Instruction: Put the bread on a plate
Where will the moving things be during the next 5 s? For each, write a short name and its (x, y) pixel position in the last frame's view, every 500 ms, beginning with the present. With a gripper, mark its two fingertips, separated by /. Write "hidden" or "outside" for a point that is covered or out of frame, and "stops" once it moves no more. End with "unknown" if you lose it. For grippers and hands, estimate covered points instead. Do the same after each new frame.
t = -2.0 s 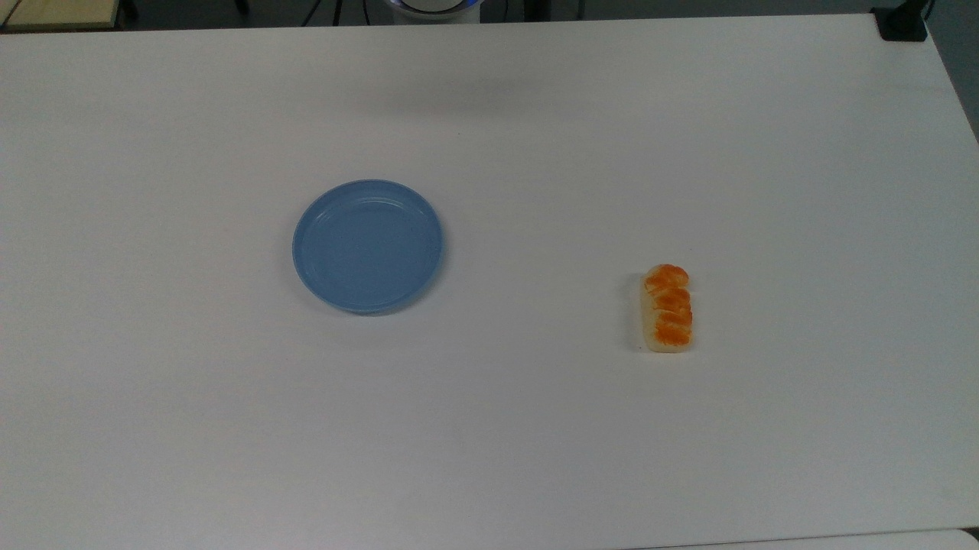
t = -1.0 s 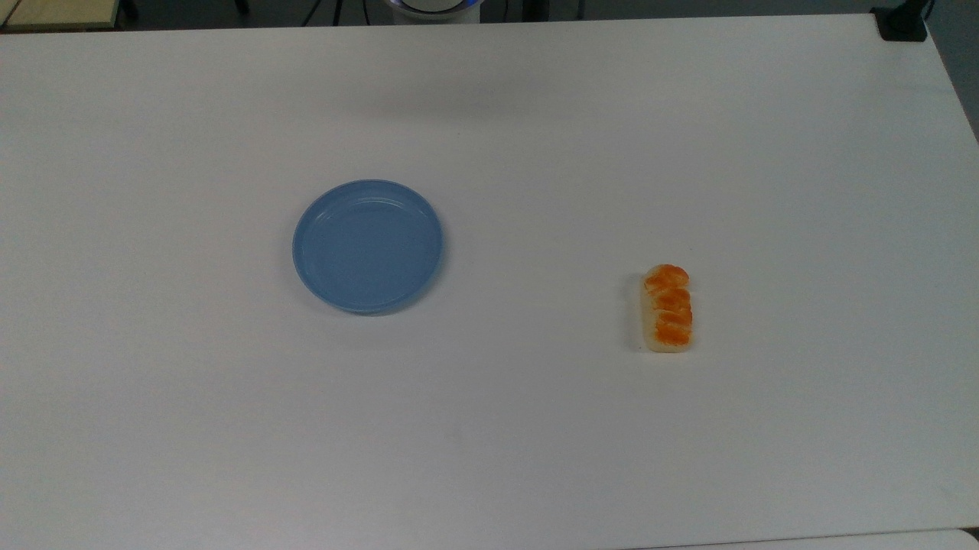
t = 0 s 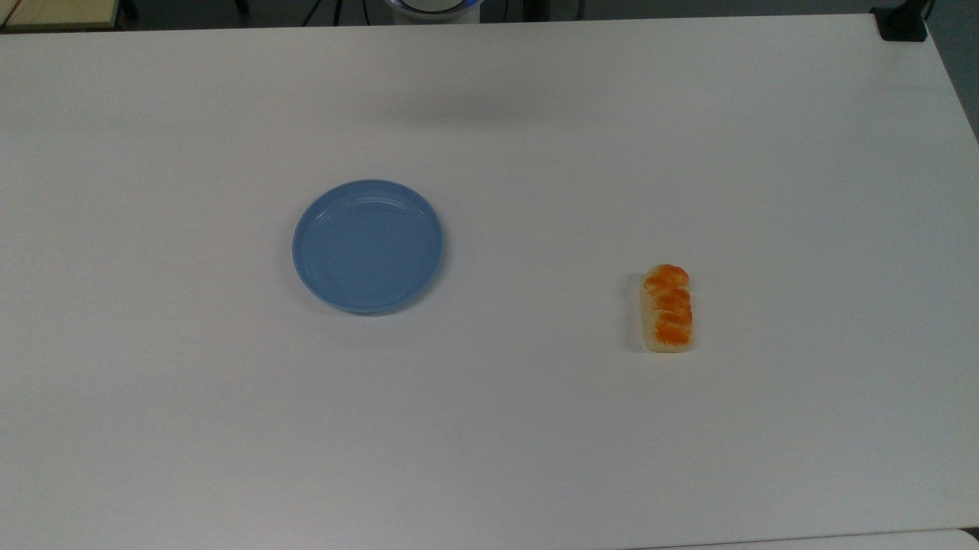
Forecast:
golden bread roll: (667, 309) (667, 309) (667, 309) (667, 309) (667, 309) (667, 309) (667, 309) (666, 308) (665, 305) (662, 298) (627, 265)
gripper: outside outside (375, 72)/(460, 68) (526, 148)/(605, 149) (587, 213)/(664, 221) (631, 282)/(706, 293) (649, 300)/(720, 309) (651, 296)/(720, 304) (643, 288)/(705, 296) (663, 295)/(679, 297) (628, 255)/(642, 258)

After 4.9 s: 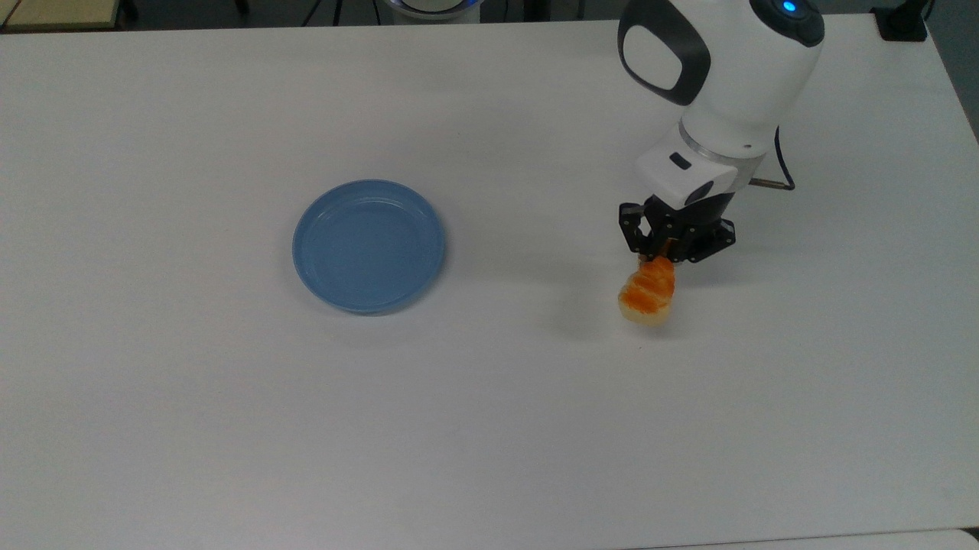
golden bread roll: (652, 283) (553, 215) (440, 183) (373, 196) (373, 211) (370, 223) (375, 233) (385, 235) stops
gripper: (647, 272)/(661, 275) (555, 197)/(570, 200) (433, 162)/(449, 164) (374, 174)/(389, 176) (373, 196)/(387, 197) (373, 202)/(386, 204) (359, 216)/(393, 221) (345, 211)/(406, 221) (307, 165)/(378, 185) (262, 65)/(346, 88) (285, 46)/(374, 65)

